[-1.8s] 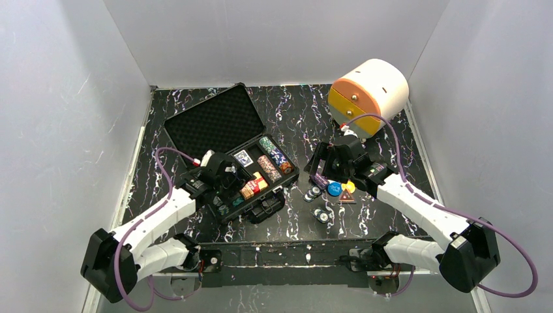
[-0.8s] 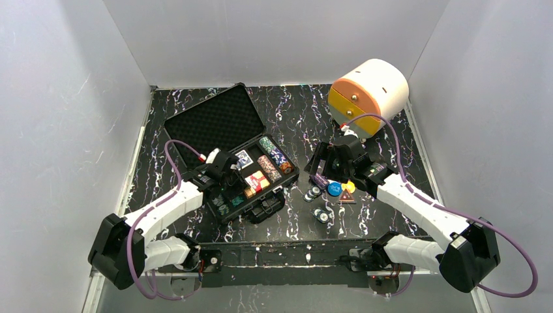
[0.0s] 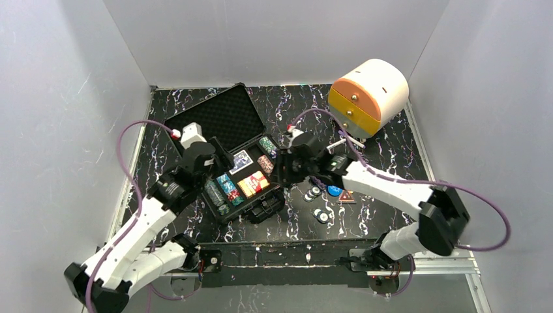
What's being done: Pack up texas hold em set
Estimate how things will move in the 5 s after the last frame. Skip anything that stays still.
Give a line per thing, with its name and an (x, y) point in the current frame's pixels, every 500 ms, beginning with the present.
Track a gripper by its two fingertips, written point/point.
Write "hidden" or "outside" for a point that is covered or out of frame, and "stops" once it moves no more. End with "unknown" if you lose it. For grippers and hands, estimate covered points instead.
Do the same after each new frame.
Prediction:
purple poker chip stack: (320, 181) (320, 181) (320, 181) (320, 181) (320, 181) (320, 181) (314, 176) (298, 164) (282, 152) (264, 148) (260, 150)
robot's left gripper: (218, 162)/(231, 155) (201, 166)/(216, 158) (201, 169)/(216, 162) (198, 173)/(220, 164) (207, 166)/(231, 157) (216, 166)/(238, 157) (215, 166)/(239, 158) (215, 166)/(239, 158) (213, 165)/(238, 155) stops
robot's right gripper: (269, 179)/(279, 179) (247, 187)/(251, 187) (249, 188)/(251, 188) (260, 162)/(268, 161) (315, 163)/(336, 162) (314, 177)/(328, 172) (313, 181)/(322, 177) (311, 162)/(320, 157) (285, 138)/(295, 137) (250, 143)/(259, 141) (250, 144)/(259, 141)

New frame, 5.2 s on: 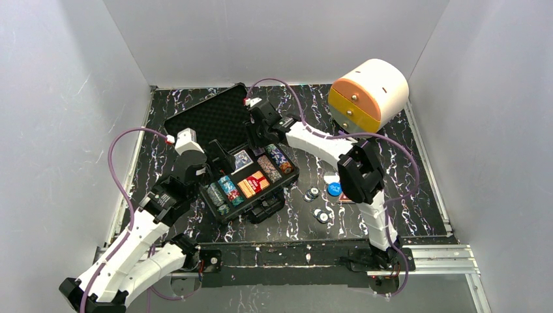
robot's left gripper: (210, 167)/(234, 157) (209, 168)/(233, 157) (209, 168)/(233, 158) (209, 170)/(233, 159) (209, 170)/(234, 160) (222, 159)/(248, 153) (245, 140)/(269, 139) (246, 144)/(265, 144) (249, 146)/(262, 147) (249, 147)/(263, 147) (248, 139)/(268, 141)
robot's right gripper: (251, 146)/(260, 142) (251, 150)/(260, 146) (250, 153)/(259, 149) (250, 155)/(260, 150) (251, 154)/(266, 148) (272, 145)/(289, 142) (294, 169)/(310, 169) (294, 171)/(310, 172) (293, 171)/(309, 173) stops

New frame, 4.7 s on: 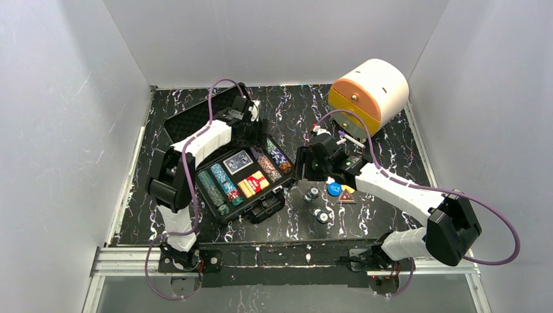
robot's left gripper: (248, 147)/(267, 148) (249, 137)/(269, 140) (250, 144)/(264, 145) (249, 147)/(259, 147) (253, 146)/(260, 146) (239, 135)/(258, 134) (198, 124)/(222, 119) (196, 130)/(220, 125) (187, 132)/(212, 126) stops
robot's right gripper: (292, 175)/(307, 176) (292, 175)/(307, 176) (291, 176)/(306, 176) (291, 176)/(306, 177) (286, 173)/(300, 173) (265, 155)/(278, 151) (252, 154)/(262, 148) stops

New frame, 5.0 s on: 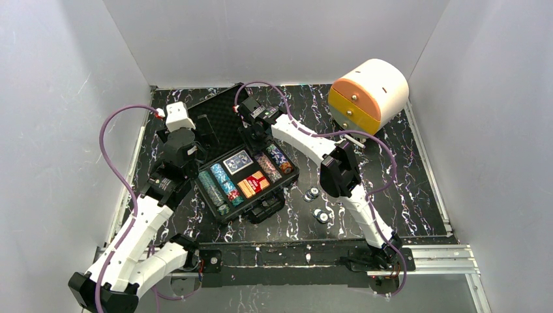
red and black triangular marker: hidden hidden (347, 198) (347, 198) (347, 198) (347, 198) (347, 198) (343, 194) (333, 181) (314, 169) hidden
robot's left gripper: (183, 133)/(209, 126) (183, 134)/(209, 127) (185, 134)/(211, 127) (191, 133)/(218, 127) (200, 134)/(228, 128) (201, 134)/(228, 128) (204, 134)/(230, 129) (203, 134)/(229, 129) (202, 134)/(229, 129) (196, 133)/(223, 126) (178, 134)/(205, 123)
robot's right gripper: (252, 155)/(261, 151) (253, 156)/(262, 152) (252, 150)/(263, 145) (291, 157)/(309, 155) (328, 194)/(352, 200) (336, 188)/(358, 197) (339, 194)/(358, 203) (341, 193)/(357, 200) (339, 186)/(355, 193) (298, 164)/(315, 166) (240, 161)/(256, 158)

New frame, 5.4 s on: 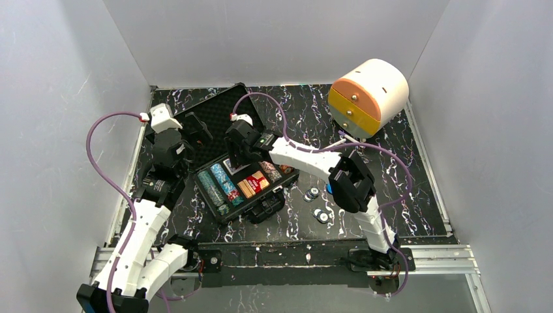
robot's left gripper: (176, 134)/(203, 123) (176, 134)/(203, 123) (176, 134)/(203, 123) (176, 134)/(203, 123) (177, 134)/(204, 123) (185, 133)/(212, 123) (192, 132)/(218, 125) stops
robot's right gripper: (233, 163)/(249, 159) (232, 162)/(247, 157) (233, 162)/(248, 158) (231, 164)/(249, 159) (255, 150)/(278, 146) (325, 167)/(348, 171) (324, 177)/(345, 178) (324, 175)/(341, 175) (325, 176)/(339, 176) (323, 161)/(337, 161) (286, 151)/(300, 149)

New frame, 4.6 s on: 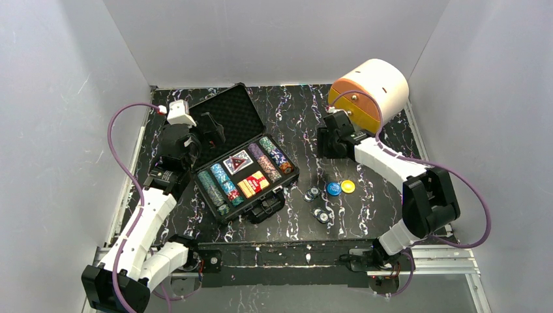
robot's right gripper: (319, 155)/(333, 155) (270, 159)/(284, 155) (250, 183)/(263, 178) (248, 182)/(262, 177) (249, 172)/(268, 166) (320, 156)/(343, 161) (341, 178)/(360, 187) (341, 179)/(357, 187) stops

